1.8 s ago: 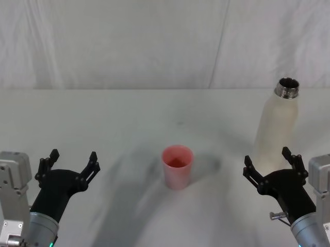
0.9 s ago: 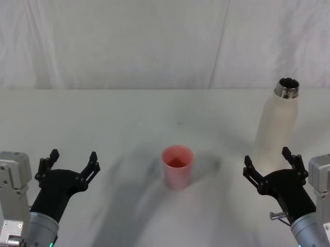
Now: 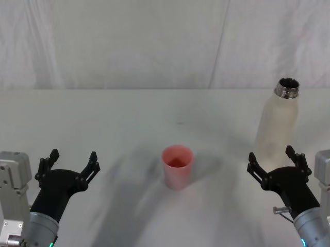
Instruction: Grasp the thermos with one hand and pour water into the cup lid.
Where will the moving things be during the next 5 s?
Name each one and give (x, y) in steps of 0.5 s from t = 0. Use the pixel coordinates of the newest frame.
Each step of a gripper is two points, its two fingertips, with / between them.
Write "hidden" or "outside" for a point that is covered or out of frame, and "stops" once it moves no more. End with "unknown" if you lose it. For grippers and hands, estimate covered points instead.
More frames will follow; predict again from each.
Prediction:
robot's right gripper: (252, 154)/(286, 149) (258, 145)/(292, 142) (262, 142)/(296, 139) (264, 141)/(297, 138) (262, 136)/(295, 132) (261, 133)/(293, 130) (259, 130)/(290, 127) (258, 126)/(289, 122) (255, 123)/(286, 119) stops

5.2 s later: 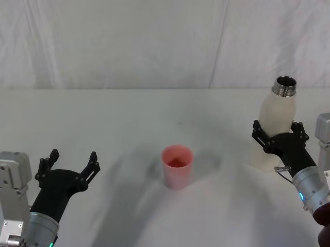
cream thermos bottle: (274, 127) (276, 118) (276, 106) (268, 96) (258, 98) (248, 105) (243, 115) (237, 126) (235, 128) (233, 128) (232, 129)
robot's right gripper: (256, 122)/(285, 118) (257, 115)/(287, 109) (258, 105)/(290, 96) (248, 102)/(278, 84) (240, 108)/(266, 84) (232, 115)/(253, 88) (225, 125)/(242, 98) (223, 136)/(237, 108) (219, 144)/(231, 117) (220, 145)/(229, 117) (219, 140)/(228, 113)

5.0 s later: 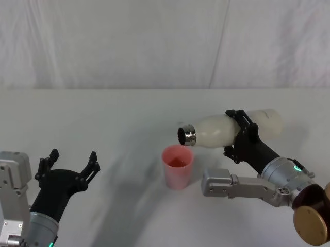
cream thermos bottle: (232, 129) (233, 126) (233, 124) (234, 123) (236, 122) (235, 121) (234, 121) stops
robot's right gripper: (219, 140)/(228, 113) (219, 138)/(226, 111) (220, 136)/(226, 109) (222, 135)/(228, 108) (224, 134)/(230, 107) (224, 134)/(229, 107) (222, 134)/(227, 106) stops

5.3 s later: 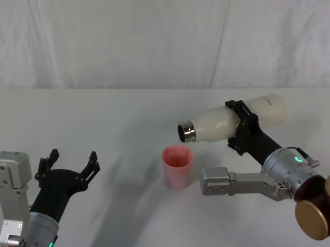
cream thermos bottle: (235, 119) (235, 118) (235, 115) (236, 112) (246, 107) (258, 107) (266, 110) (273, 115) (280, 119) (278, 122) (277, 125)
robot's right gripper: (223, 132)/(227, 104) (221, 130)/(229, 102) (219, 127)/(231, 99) (220, 122)/(238, 94) (231, 115)/(255, 90) (239, 112)/(268, 92) (249, 109)/(280, 93) (257, 110)/(288, 100) (261, 117)/(291, 110) (260, 119)/(289, 114) (259, 121)/(288, 116)

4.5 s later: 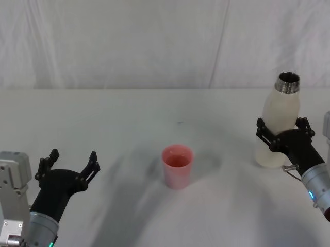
robot's right gripper: (260, 119)/(289, 114) (259, 121)/(288, 116) (259, 121)/(288, 116) (258, 121)/(289, 116) (258, 121)/(289, 116) (260, 121)/(291, 116) (260, 124)/(291, 119) (264, 127)/(296, 121) (269, 130)/(301, 125) (274, 140)/(306, 133) (267, 151)/(298, 142)

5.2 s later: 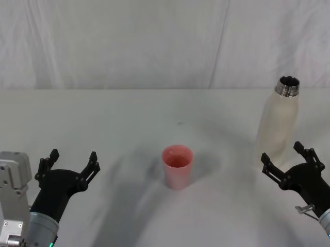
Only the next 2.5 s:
robot's right gripper: (263, 155)/(294, 145) (250, 162)/(281, 151) (236, 165)/(266, 153) (233, 165)/(262, 153) stops

